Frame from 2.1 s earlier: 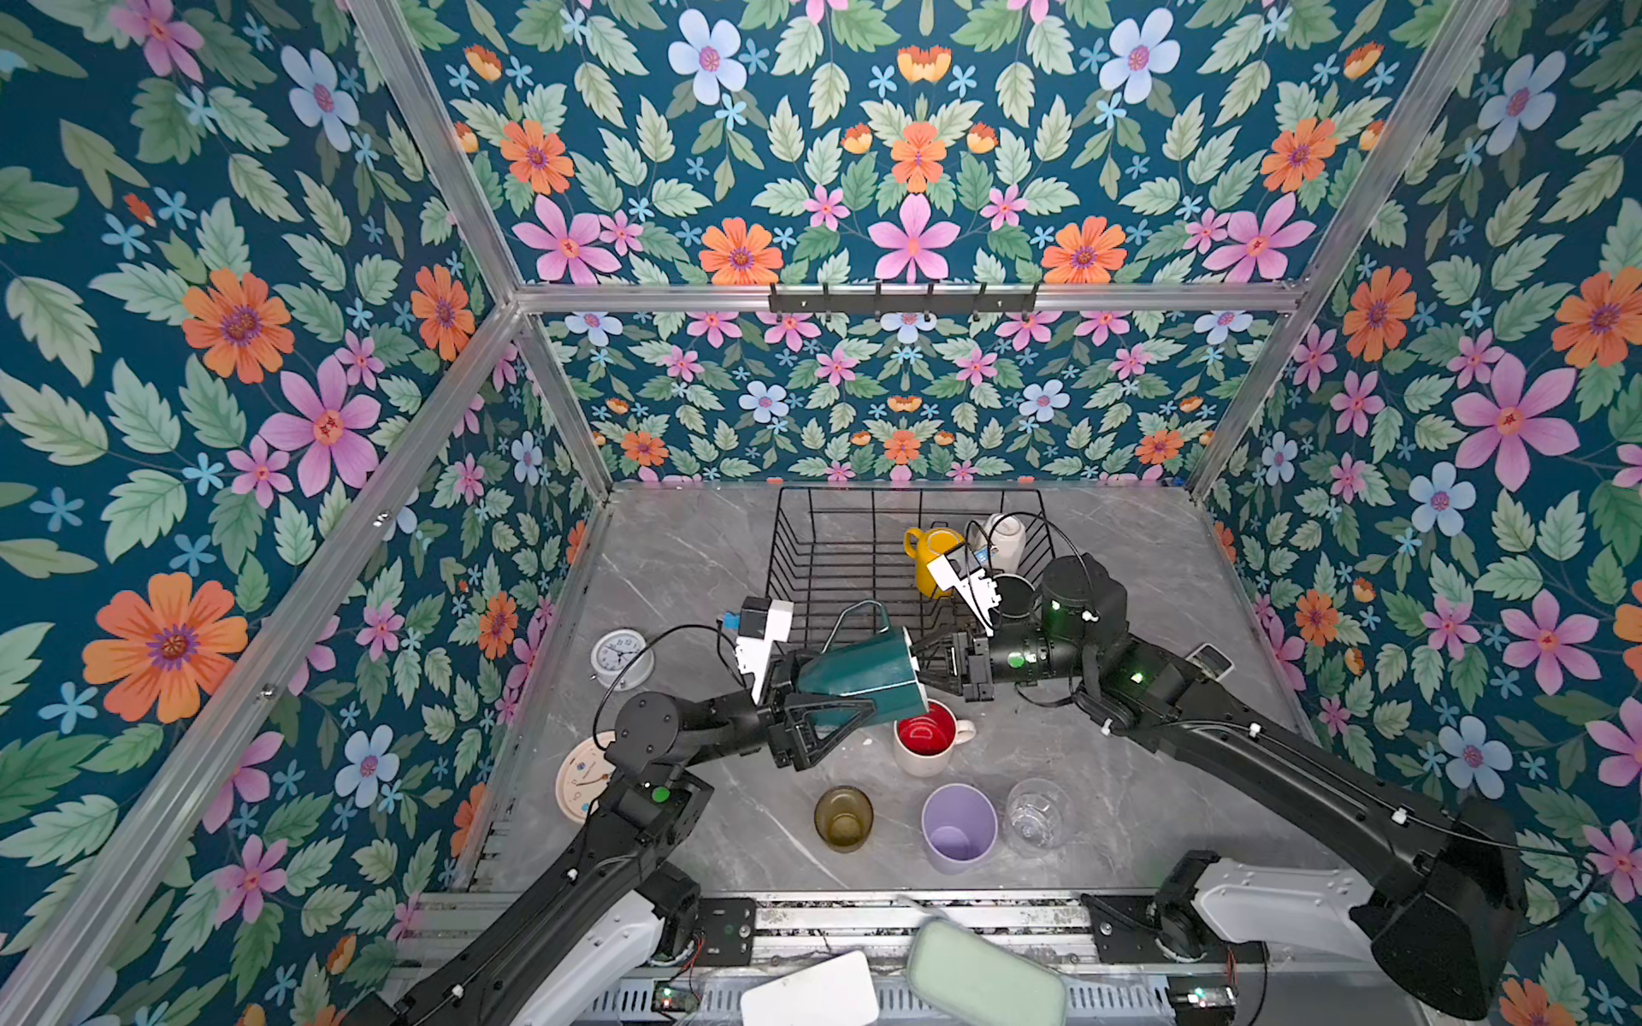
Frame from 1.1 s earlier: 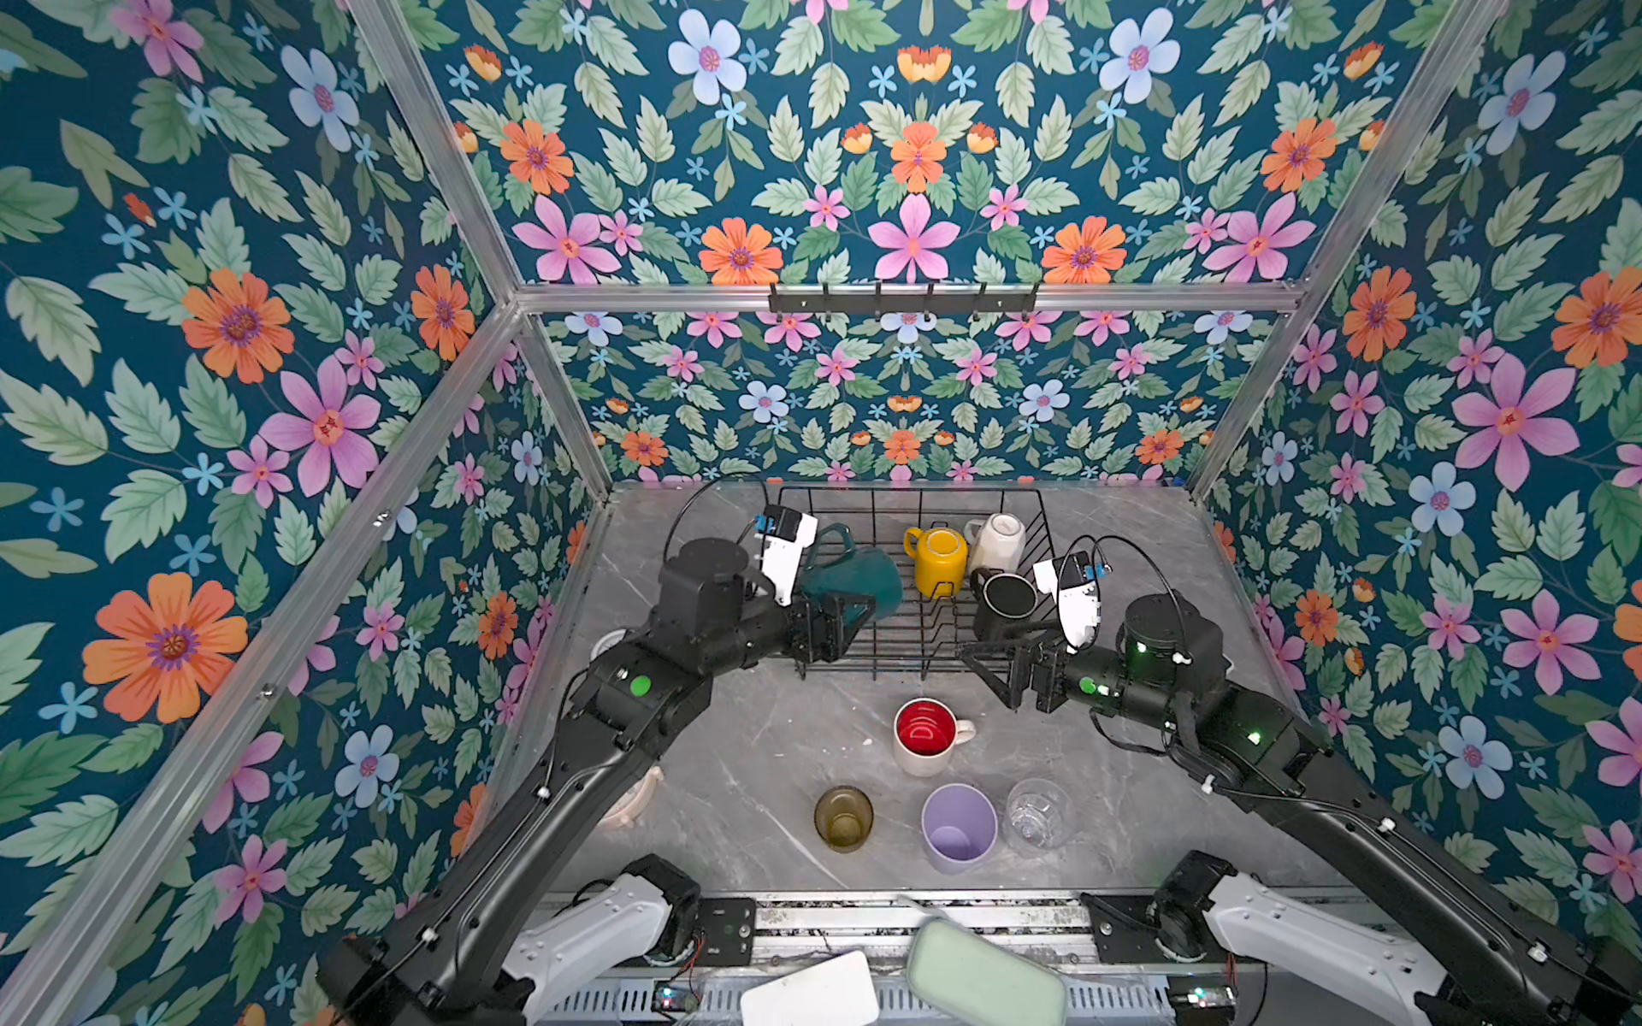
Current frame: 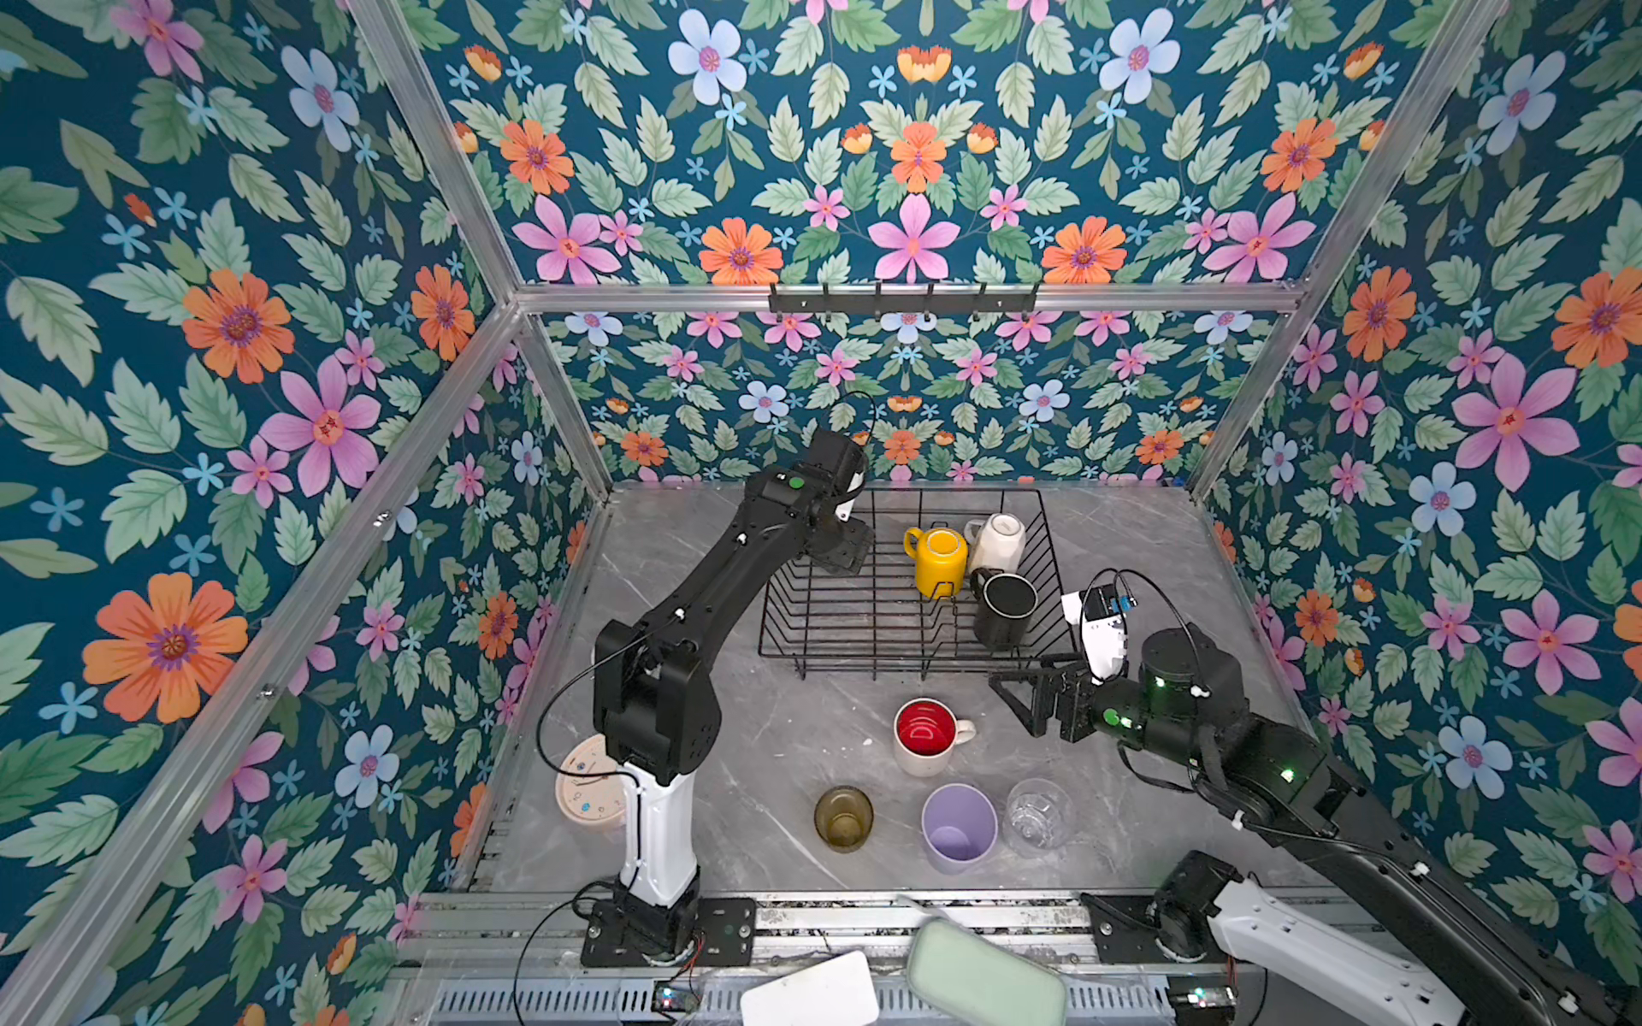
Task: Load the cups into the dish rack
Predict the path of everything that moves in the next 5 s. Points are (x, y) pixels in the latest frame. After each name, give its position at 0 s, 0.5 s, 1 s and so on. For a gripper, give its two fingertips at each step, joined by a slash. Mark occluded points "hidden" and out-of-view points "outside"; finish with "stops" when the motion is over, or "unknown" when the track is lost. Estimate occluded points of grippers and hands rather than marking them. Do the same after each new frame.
robot's left gripper: (811, 537)/(857, 553) (808, 536)/(851, 553) (803, 544)/(844, 560) (800, 546)/(841, 562) (793, 542)/(844, 561) (793, 524)/(850, 539) (757, 574)/(822, 579) (729, 695)/(786, 693) (759, 761)/(806, 760) (776, 791)/(822, 794) (798, 804)/(842, 810)

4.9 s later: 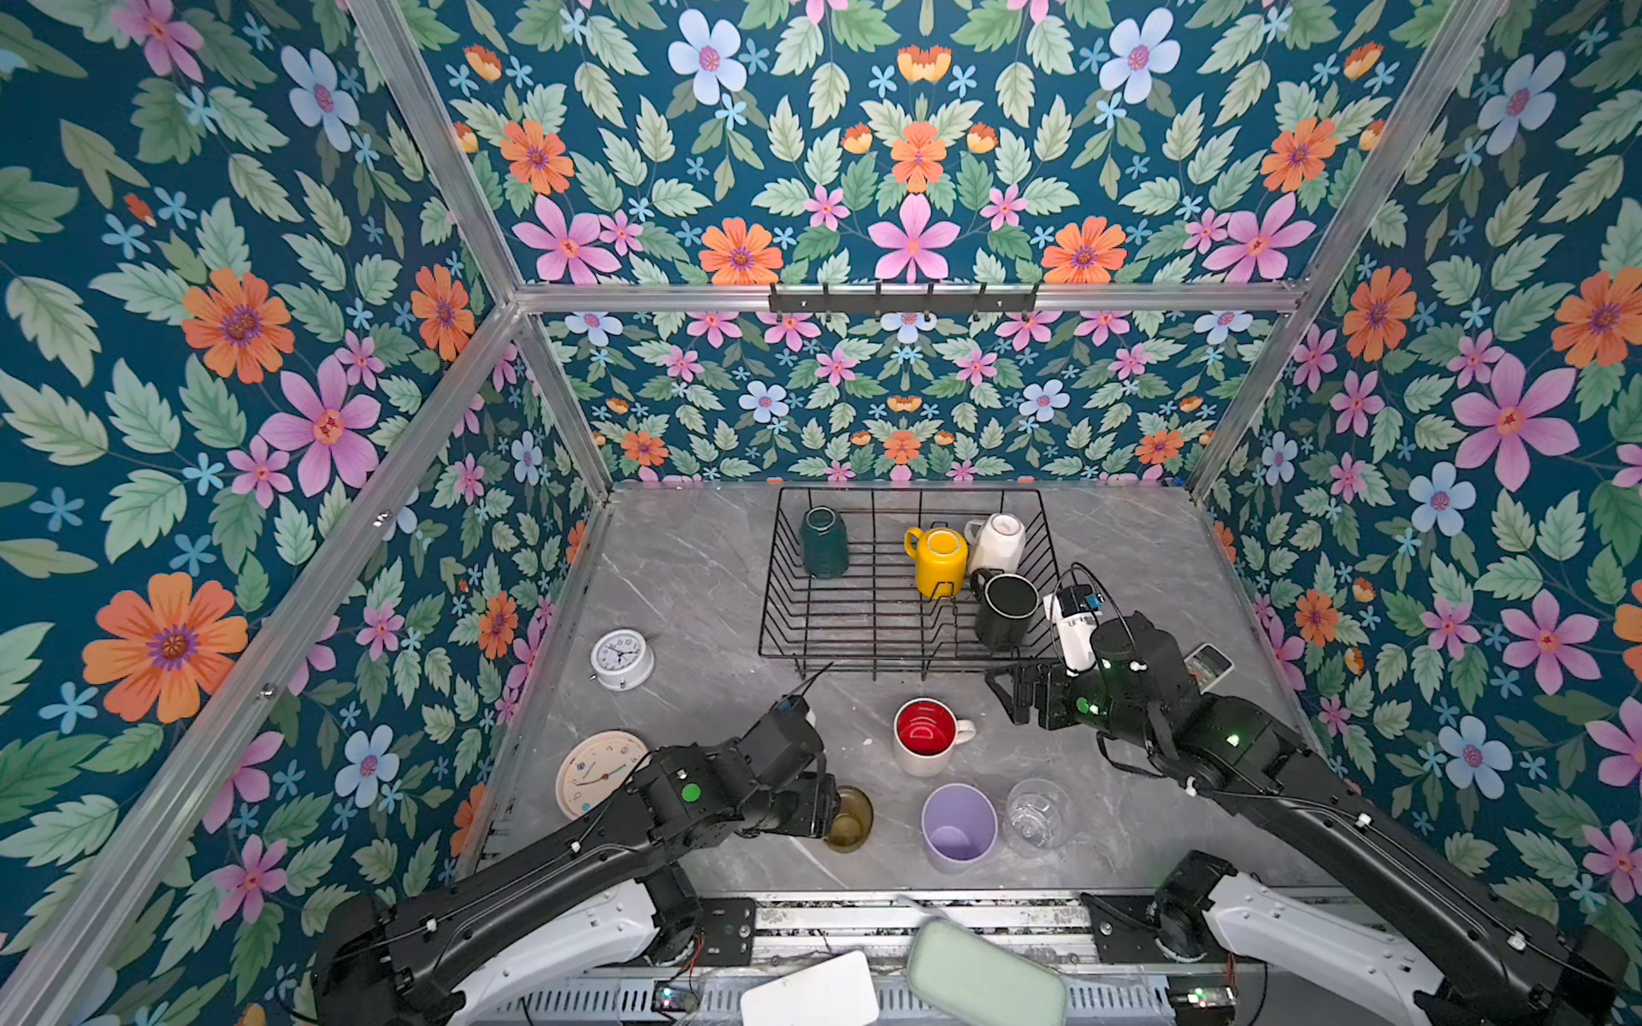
amber glass tumbler: (844, 818) (844, 818) (842, 821) (849, 792) (871, 733) (892, 700) (906, 695) (911, 693) (912, 693) (911, 693) (924, 680)
robot's left gripper: (794, 801)/(839, 807) (807, 810)/(841, 815) (818, 817)/(828, 818) (823, 783)/(826, 783) (848, 721)/(850, 722) (877, 681)/(878, 682) (897, 682)/(898, 683) stops
robot's right gripper: (987, 676)/(1043, 667) (991, 681)/(1047, 672) (990, 681)/(1046, 672) (981, 678)/(1036, 668) (950, 682)/(989, 667) (939, 688)/(959, 675) (925, 693)/(933, 682) (904, 700)/(909, 690) (904, 705)/(904, 697) (903, 704)/(903, 696) (910, 696)/(914, 689)

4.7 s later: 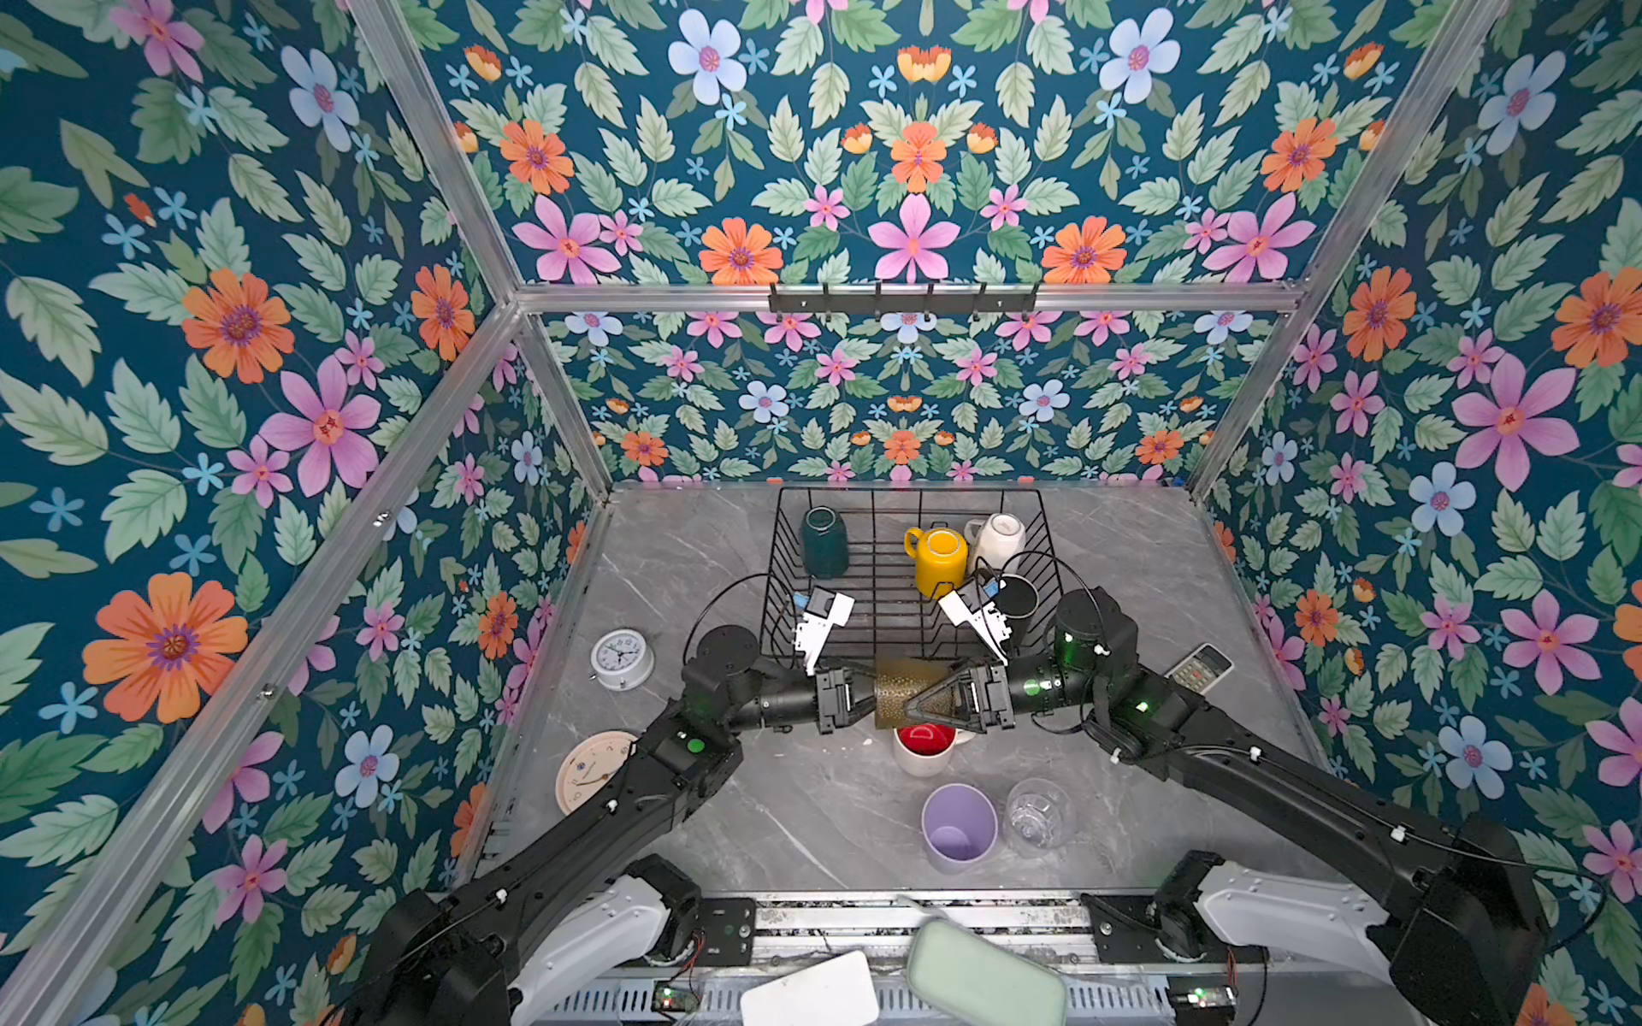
amber glass tumbler: (911, 693) (936, 669) (968, 633) (959, 620) (951, 608) stops
robot's left gripper: (907, 682)/(908, 683) (883, 670)/(908, 684) (753, 660)/(811, 654) (690, 680)/(753, 663) (670, 690)/(733, 669) (660, 697)/(723, 676) (651, 703)/(714, 681) (645, 708)/(708, 684) (645, 708)/(708, 684) (669, 706)/(732, 684) (734, 701)/(785, 688)
robot's right gripper: (904, 705)/(905, 697) (929, 681)/(934, 675) (968, 650)/(999, 643) (958, 627)/(998, 616) (944, 623)/(983, 607) (941, 627)/(977, 609) (937, 632)/(971, 613) (932, 633)/(972, 613) (931, 615)/(974, 595) (964, 637)/(1016, 625) (1009, 672)/(1068, 666)

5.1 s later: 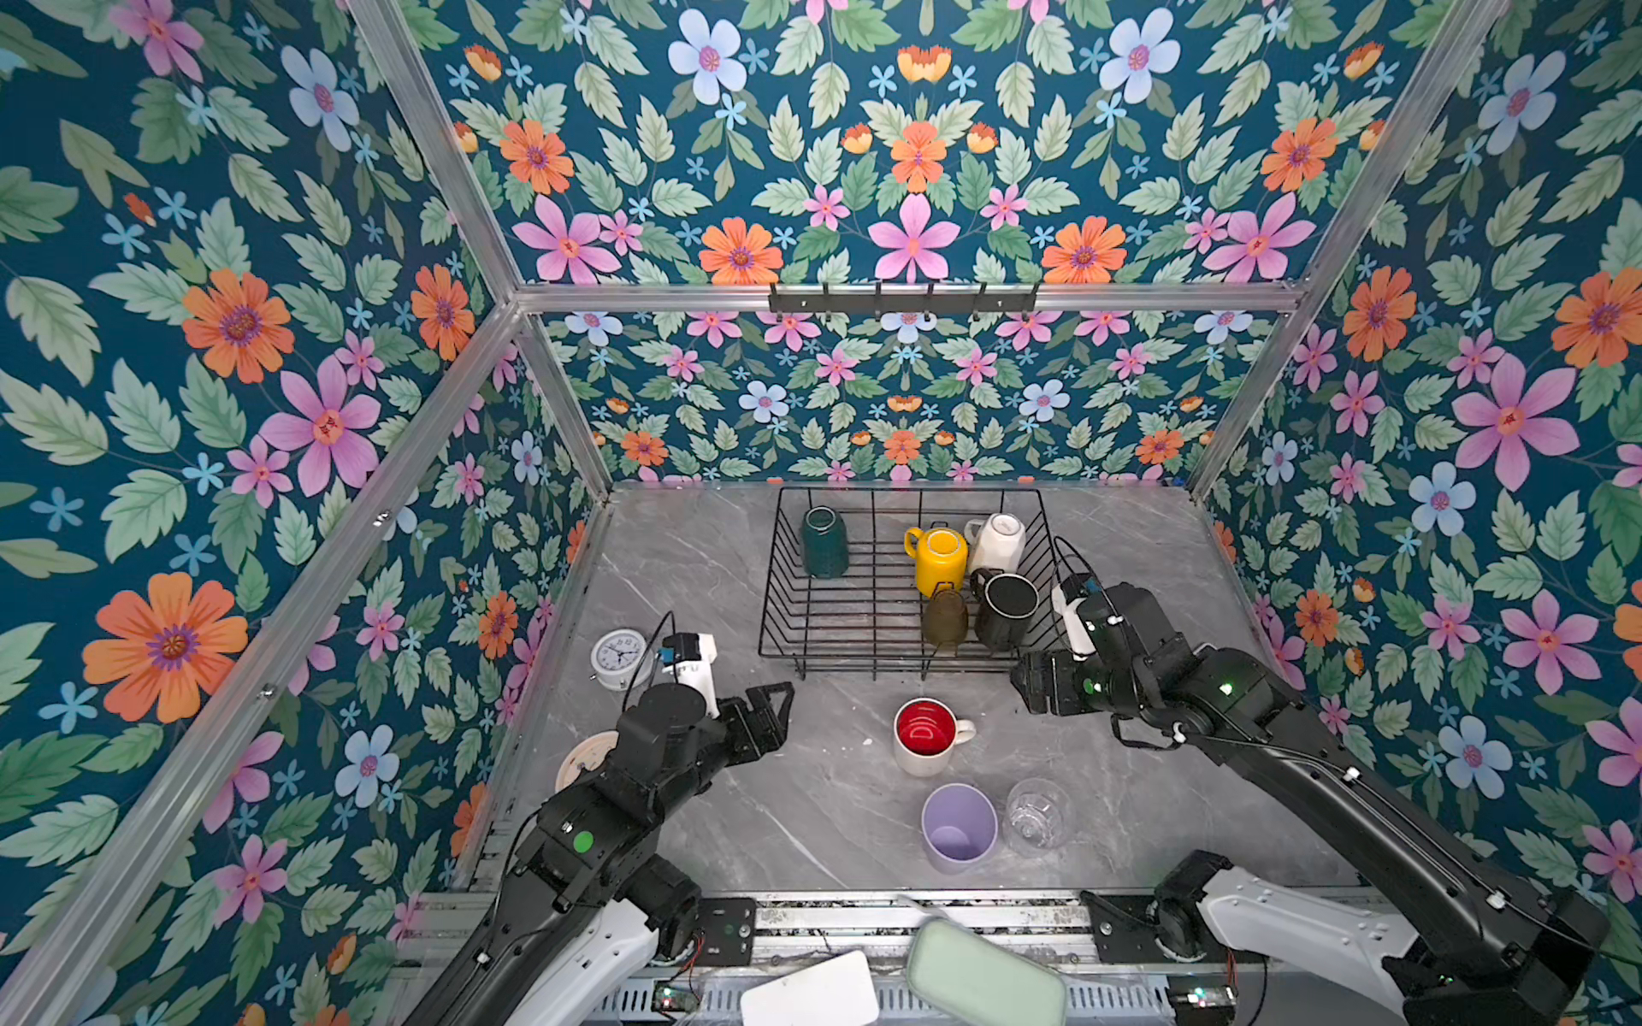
lavender plastic cup: (960, 823) (960, 823) (960, 823) (960, 823) (960, 823) (958, 829) (944, 813) (927, 760) (909, 707) (893, 653) (903, 639)
robot's left gripper: (744, 701)/(793, 689) (832, 733)/(875, 739) (892, 792)/(944, 816) (908, 803)/(959, 828) (915, 808)/(957, 827) (928, 816)/(938, 820) (915, 795)/(917, 796) (845, 730)/(847, 731) (837, 691)/(839, 692) (853, 645)/(855, 645) (865, 632)/(866, 632)
robot's right gripper: (1012, 677)/(1072, 672) (1019, 690)/(1079, 687) (1023, 691)/(1083, 688) (1031, 701)/(1092, 698) (1039, 710)/(1100, 707) (1041, 714)/(1102, 712) (1035, 704)/(1095, 702) (997, 673)/(1038, 668) (989, 651)/(1016, 653) (1005, 651)/(1025, 657) (997, 659)/(1011, 660)

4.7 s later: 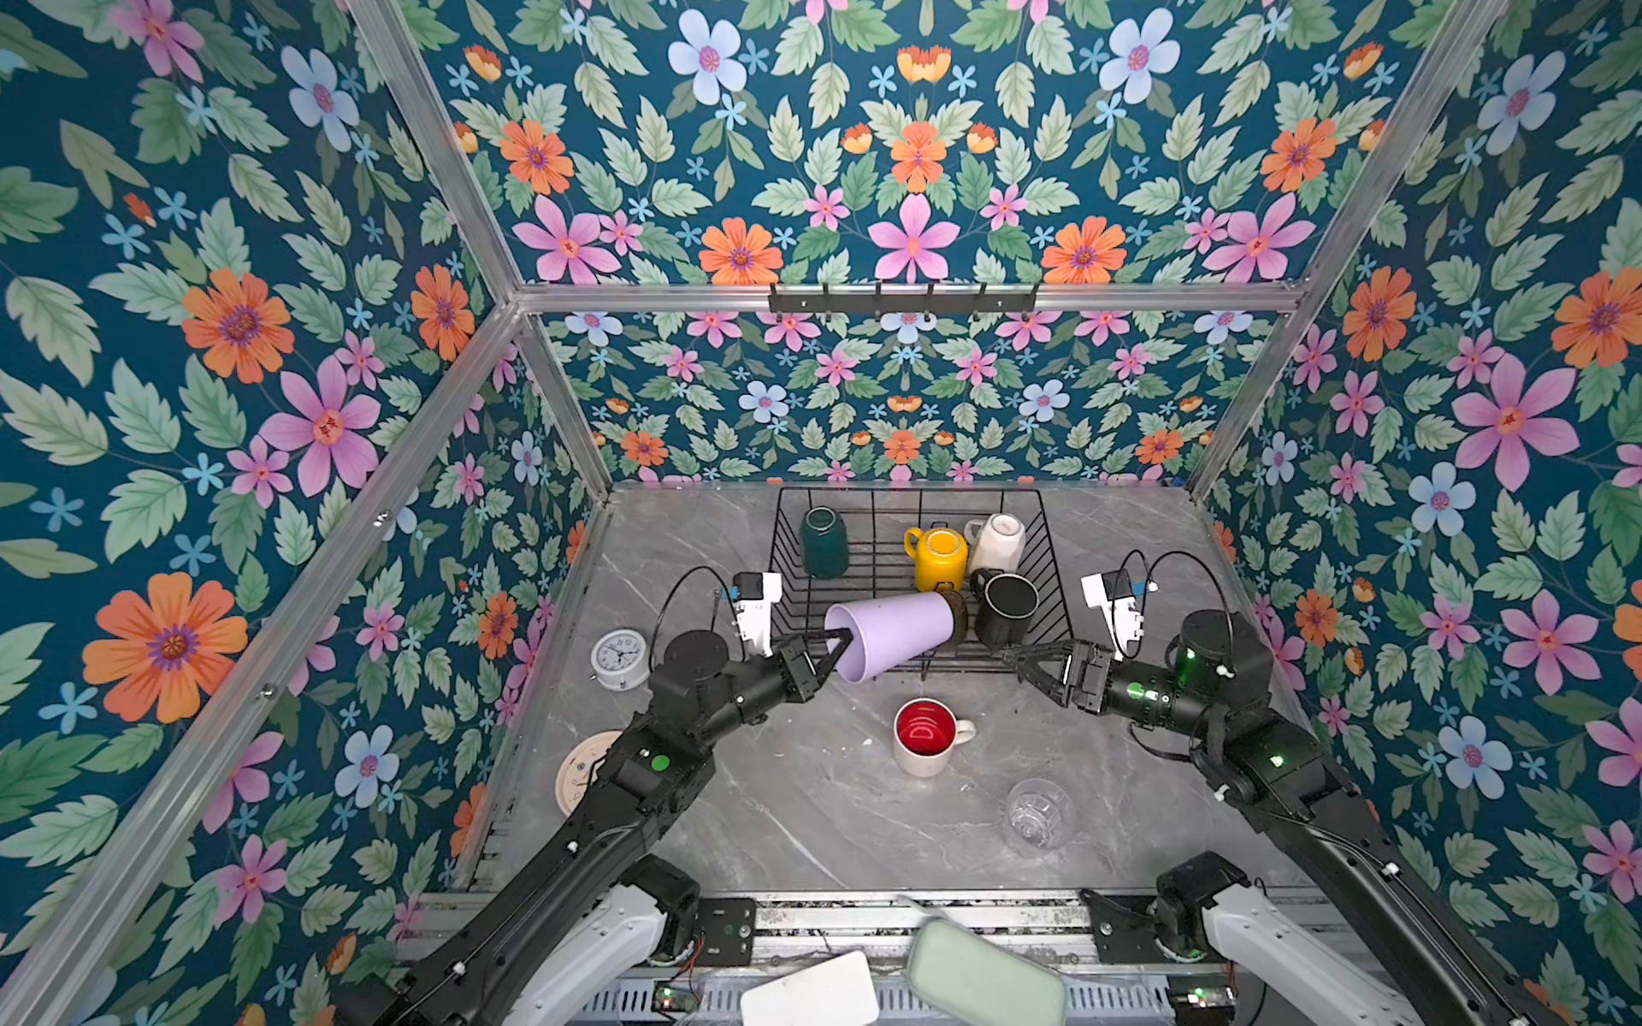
lavender plastic cup: (888, 631) (913, 644) (913, 649) (913, 649) (910, 646) (908, 646) (908, 649) (919, 646) (936, 628) (928, 573) (909, 551)
robot's left gripper: (849, 634)/(851, 633) (870, 635)/(871, 635) (873, 640)/(873, 640) (874, 642)/(874, 643) (875, 639)/(875, 639) (875, 640)/(875, 640) (876, 644)/(876, 644) (875, 646)/(876, 646) (859, 636)/(875, 641) (730, 627)/(785, 624) (644, 675)/(709, 656)
robot's right gripper: (1005, 654)/(1024, 659) (994, 652)/(1003, 650) (959, 653)/(961, 647) (925, 651)/(927, 647) (920, 655)/(920, 652) (915, 649)/(917, 646) (915, 653)/(916, 651) (925, 652)/(929, 648) (939, 636)/(951, 631) (935, 584)/(967, 579) (887, 536)/(926, 527)

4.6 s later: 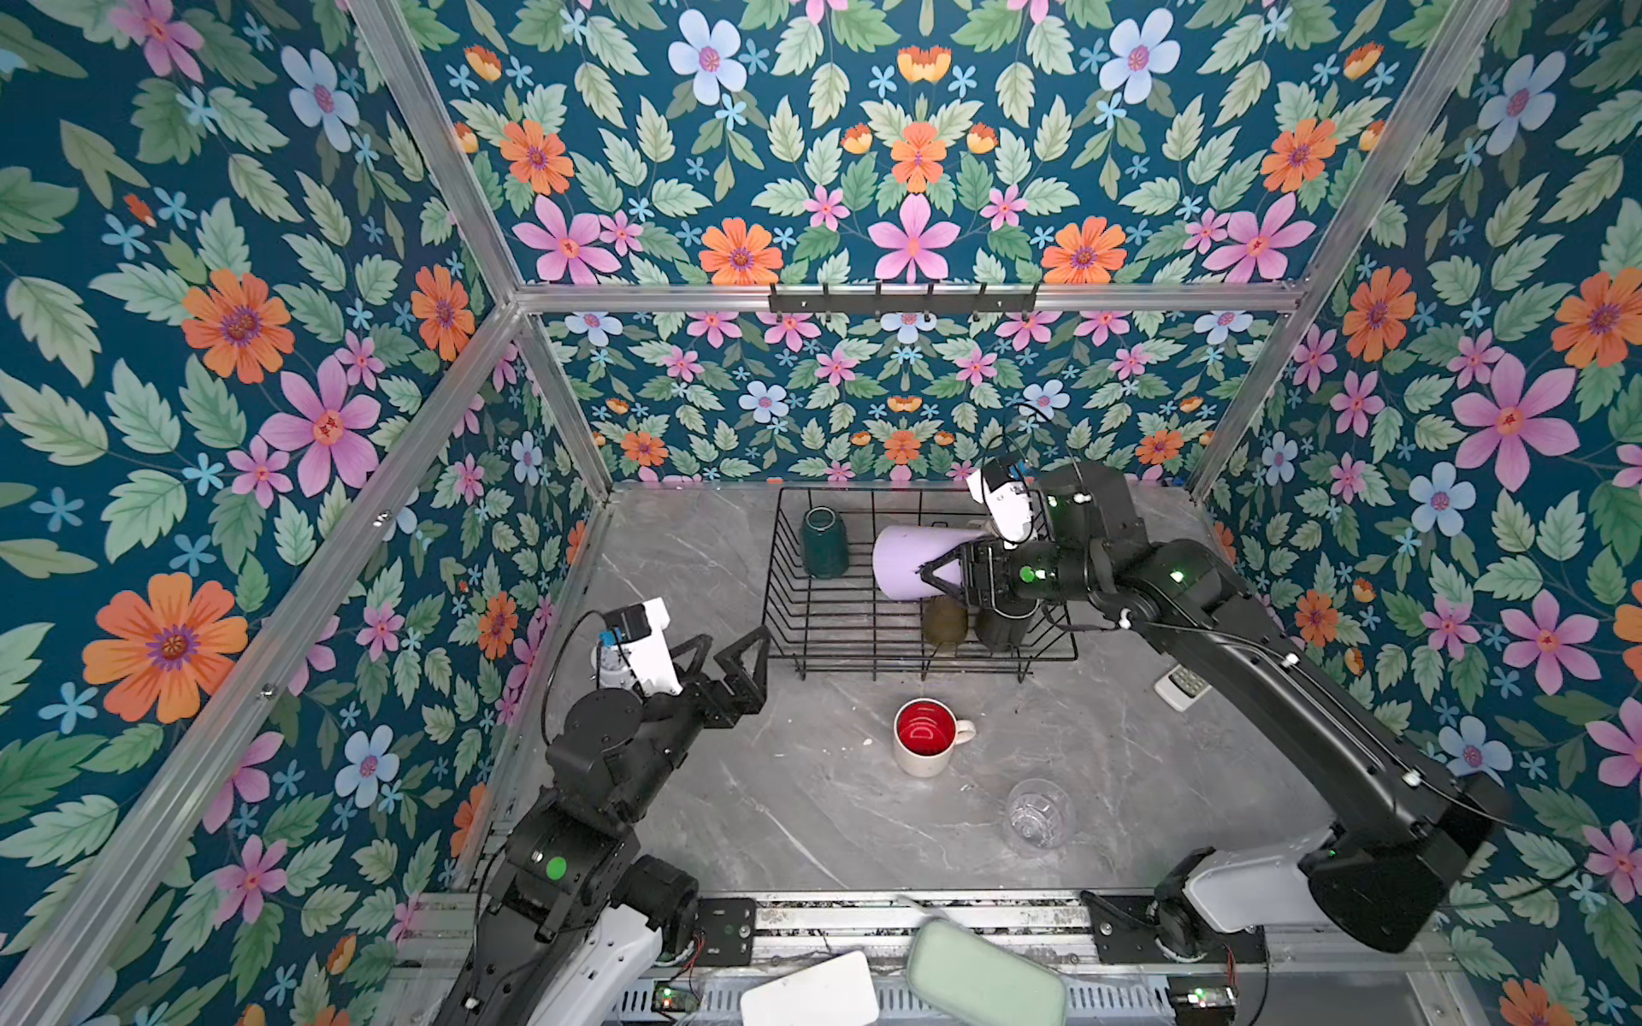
lavender plastic cup: (926, 562) (905, 549) (884, 536) stops
robot's left gripper: (709, 637)/(767, 630) (635, 683)/(699, 662) (616, 699)/(681, 674) (612, 701)/(677, 674) (614, 702)/(678, 675) (612, 704)/(675, 676) (609, 707)/(672, 679) (617, 704)/(679, 676) (700, 682)/(756, 665) (779, 701)/(823, 694) (845, 715)/(893, 719)
robot's right gripper: (926, 571)/(961, 564) (880, 532)/(920, 521) (876, 542)/(914, 527) (875, 553)/(910, 535) (874, 564)/(908, 546) (869, 569)/(910, 546) (863, 553)/(909, 529) (903, 566)/(957, 548) (990, 631)/(1051, 621) (1012, 647)/(1073, 645) (1016, 654)/(1077, 652)

